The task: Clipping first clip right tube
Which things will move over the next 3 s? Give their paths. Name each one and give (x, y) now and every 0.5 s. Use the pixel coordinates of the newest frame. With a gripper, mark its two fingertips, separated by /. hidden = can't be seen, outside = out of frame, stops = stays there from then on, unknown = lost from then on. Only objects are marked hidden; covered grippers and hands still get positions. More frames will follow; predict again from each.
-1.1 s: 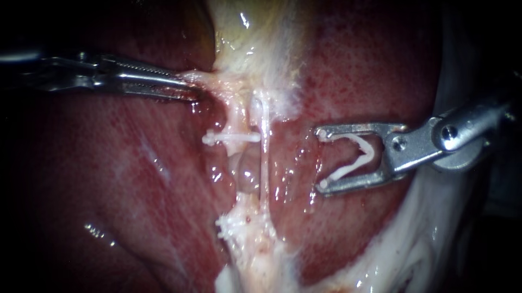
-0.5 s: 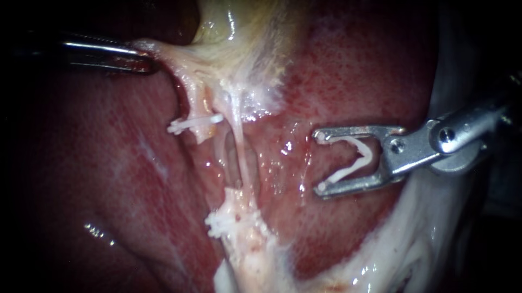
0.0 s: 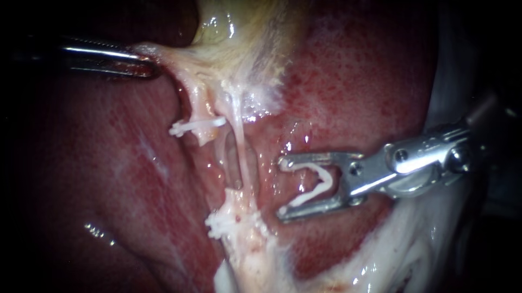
white surgical clip: (309, 184) (281, 192) (262, 202) (259, 220) (256, 228) (255, 232) (250, 233)
right gripper: (279, 162)/(278, 216) (255, 173)/(252, 220) (236, 183)/(234, 229) (228, 202)/(230, 251) (223, 211)/(228, 261) (221, 216)/(228, 265) (216, 224)/(220, 254)

